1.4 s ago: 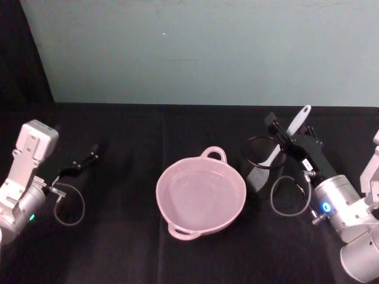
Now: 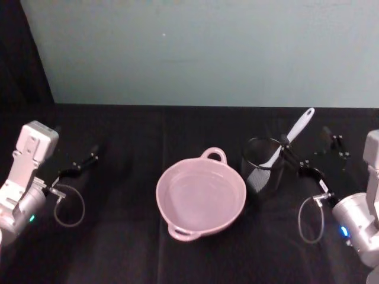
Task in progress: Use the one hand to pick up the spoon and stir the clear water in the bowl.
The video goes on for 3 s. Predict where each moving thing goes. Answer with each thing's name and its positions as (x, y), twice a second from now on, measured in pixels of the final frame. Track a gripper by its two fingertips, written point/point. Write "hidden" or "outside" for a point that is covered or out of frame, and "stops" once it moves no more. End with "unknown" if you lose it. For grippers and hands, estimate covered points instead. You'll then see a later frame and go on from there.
robot's right gripper: (283, 140)/(322, 131) (315, 153)/(359, 144) (327, 165)/(369, 159) (323, 164)/(365, 158) stops

